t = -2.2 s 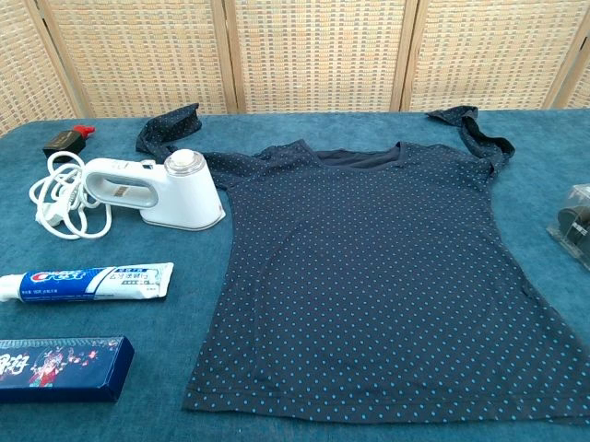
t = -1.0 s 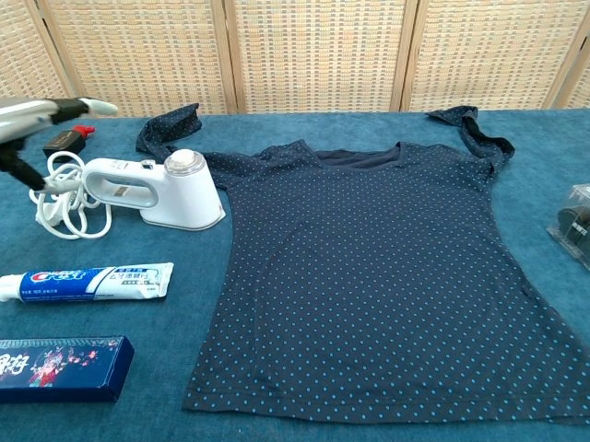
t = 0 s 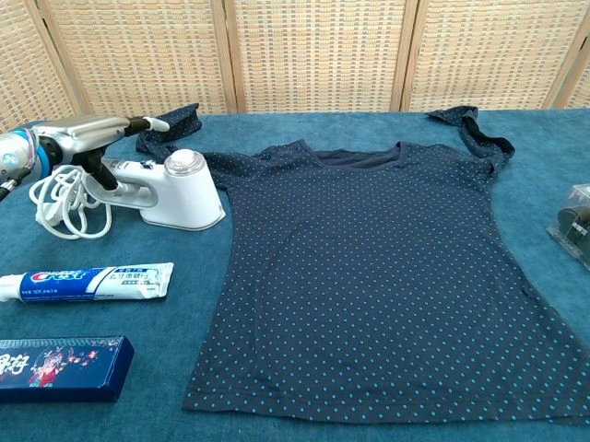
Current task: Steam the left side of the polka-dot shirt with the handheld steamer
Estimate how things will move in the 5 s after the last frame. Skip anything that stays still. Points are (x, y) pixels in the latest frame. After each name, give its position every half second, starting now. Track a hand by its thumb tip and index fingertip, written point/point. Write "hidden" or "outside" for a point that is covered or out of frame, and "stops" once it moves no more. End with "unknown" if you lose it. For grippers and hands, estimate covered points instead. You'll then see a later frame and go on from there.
white handheld steamer: (159, 191) (161, 189) (163, 188) (160, 187) (156, 177) (182, 160) (276, 169) (365, 233) (384, 273) (351, 264) (315, 243)
silver five-fingered robot hand: (138, 189)/(169, 128) (143, 185)/(173, 128) (150, 187)/(182, 134) (143, 185)/(166, 155) (133, 175)/(156, 148) (157, 160)/(180, 130) (248, 167)/(275, 134) (334, 221)/(366, 189) (353, 255)/(388, 225) (322, 250)/(356, 221) (289, 234)/(320, 207)

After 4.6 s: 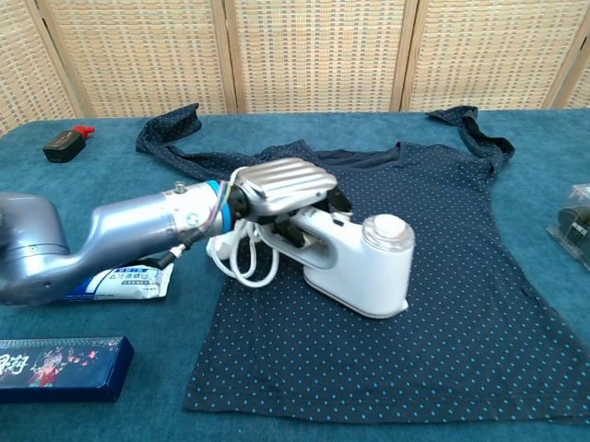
white handheld steamer: (341, 259) (308, 239) (315, 263) (313, 299) (299, 300) (276, 271) (289, 285) (327, 317) (309, 296) (283, 275) (308, 297)
silver five-fingered robot hand: (313, 246)/(347, 218) (283, 231)/(313, 204) (286, 250)/(320, 223) (275, 278)/(316, 256) (265, 277)/(307, 261) (247, 254)/(284, 238) (257, 267)/(295, 248) (288, 294)/(330, 274) (274, 276)/(313, 257) (254, 258)/(289, 239) (275, 279)/(313, 259)

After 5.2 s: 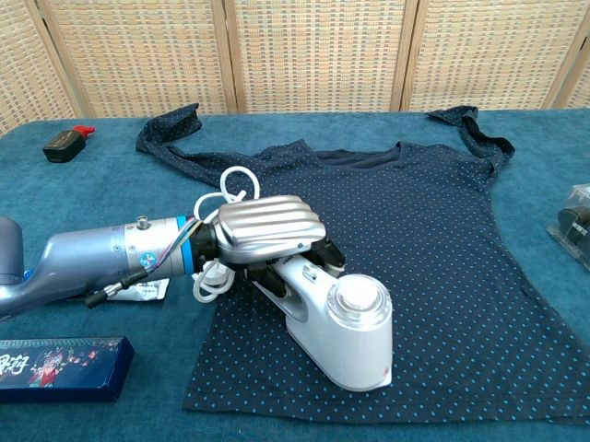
white handheld steamer: (331, 316) (318, 306) (271, 269) (292, 282) (337, 319) (272, 296) (245, 289) (254, 328) (253, 344) (216, 304) (198, 178)
silver five-fingered robot hand: (294, 296)/(334, 274) (283, 283)/(321, 266) (246, 251)/(281, 233) (264, 264)/(300, 247) (306, 296)/(346, 282) (244, 276)/(284, 262) (218, 271)/(257, 255) (225, 301)/(267, 287) (222, 314)/(266, 302) (187, 280)/(228, 267) (169, 172)/(197, 140)

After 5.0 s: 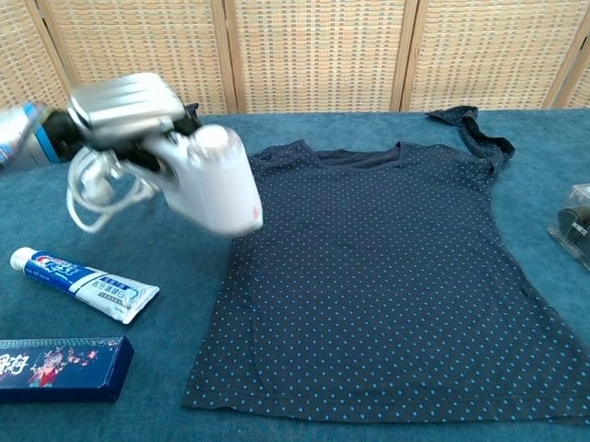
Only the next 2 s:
white handheld steamer: (198, 178) (129, 151) (106, 179) (105, 199) (105, 200)
silver five-fingered robot hand: (169, 172)/(197, 140) (107, 152)/(132, 123) (86, 180)/(125, 135) (74, 196)/(134, 120) (63, 196)/(118, 110)

